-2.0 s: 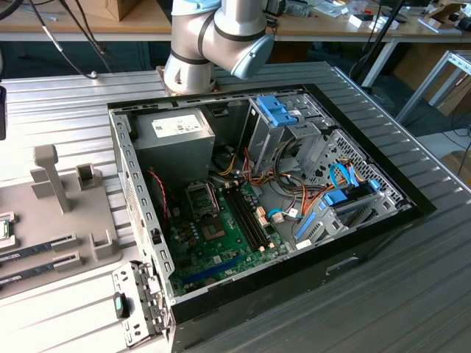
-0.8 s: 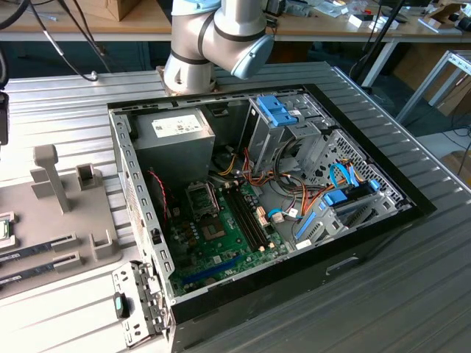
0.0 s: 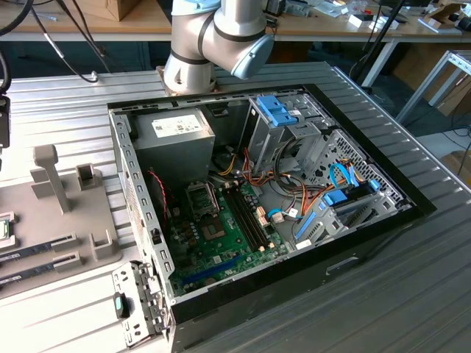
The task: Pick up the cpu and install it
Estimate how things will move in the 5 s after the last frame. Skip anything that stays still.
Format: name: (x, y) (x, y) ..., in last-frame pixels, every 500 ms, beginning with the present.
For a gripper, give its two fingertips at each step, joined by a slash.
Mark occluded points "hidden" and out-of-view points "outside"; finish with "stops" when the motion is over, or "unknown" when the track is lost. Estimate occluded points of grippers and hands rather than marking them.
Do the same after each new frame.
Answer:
gripper: outside outside outside outside outside outside outside outside (1, 177)/outside stops

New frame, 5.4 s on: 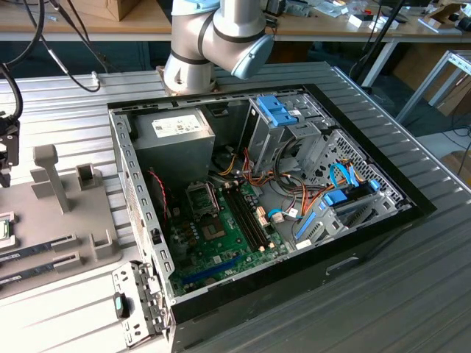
gripper: (3, 181)/outside (4, 182)/outside (5, 184)/outside (5, 185)/outside (6, 186)/outside (6, 187)/outside (7, 188)/outside (8, 189)/outside stops

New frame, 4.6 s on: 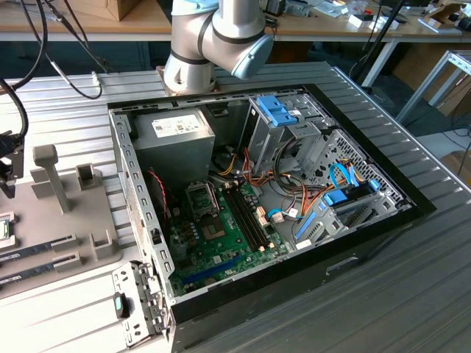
gripper: (8, 192)/outside (8, 193)/outside (7, 194)/outside (7, 195)/outside (6, 196)/outside (6, 197)/outside (6, 198)/outside (5, 200)/outside (5, 201)/outside stops

